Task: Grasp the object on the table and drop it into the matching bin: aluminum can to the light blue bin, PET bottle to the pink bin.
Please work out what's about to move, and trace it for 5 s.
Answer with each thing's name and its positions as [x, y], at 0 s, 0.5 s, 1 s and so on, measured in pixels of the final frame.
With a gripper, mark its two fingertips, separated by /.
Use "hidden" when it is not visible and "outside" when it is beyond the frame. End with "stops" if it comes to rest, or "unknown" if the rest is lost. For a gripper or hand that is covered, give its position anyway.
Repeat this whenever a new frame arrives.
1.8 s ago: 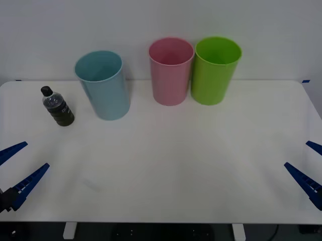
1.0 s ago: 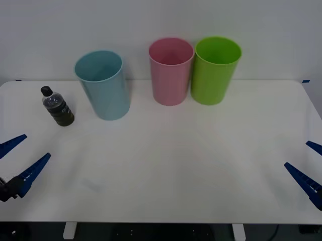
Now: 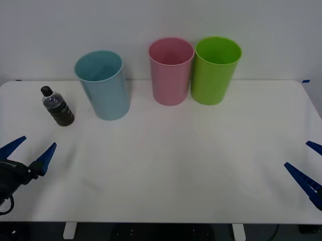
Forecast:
dark PET bottle with black cap: [58, 107] [58, 107] [58, 107] [58, 107] [58, 107] [58, 107] [58, 107] [58, 107] [56, 107] [52, 103] [39, 92]
robot's left gripper: [53, 144]/[24, 138] [53, 138]/[25, 136] [54, 131]/[27, 130] [63, 123]/[35, 123] [67, 115]/[40, 115] [70, 109]/[44, 109] [70, 106]/[43, 106] [65, 107]/[49, 106] [61, 107]/[56, 107] [58, 104]/[53, 104] [47, 94]/[43, 94]

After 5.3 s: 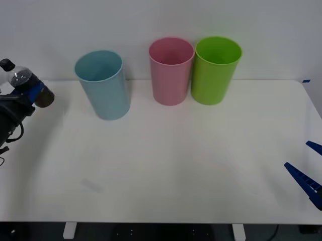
dark PET bottle with black cap: [28, 84] [10, 68] [11, 47] [48, 36] [86, 25] [122, 18] [150, 17] [165, 14] [171, 12] [174, 21] [170, 52]
robot's left gripper: [36, 84]/[31, 84] [11, 65]/[6, 66] [7, 42]/[2, 43] [42, 25]/[37, 27] [90, 17]/[84, 18] [125, 13]/[120, 13] [154, 13]/[148, 12] [169, 11]/[164, 10] [180, 10]/[174, 8] [180, 10]/[174, 8] [188, 13]/[159, 4]

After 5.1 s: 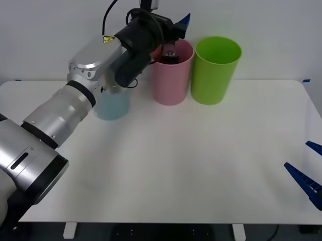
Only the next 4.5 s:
dark PET bottle with black cap: [170, 61] [170, 74] stops
robot's left gripper: [187, 13]/[157, 5] [176, 17]/[147, 10] [156, 26]/[128, 20] [123, 35]/[96, 29] [87, 53]/[62, 46] [52, 82]/[29, 72] [33, 117]/[9, 100] [18, 145]/outside [10, 170]/outside [14, 181]/outside

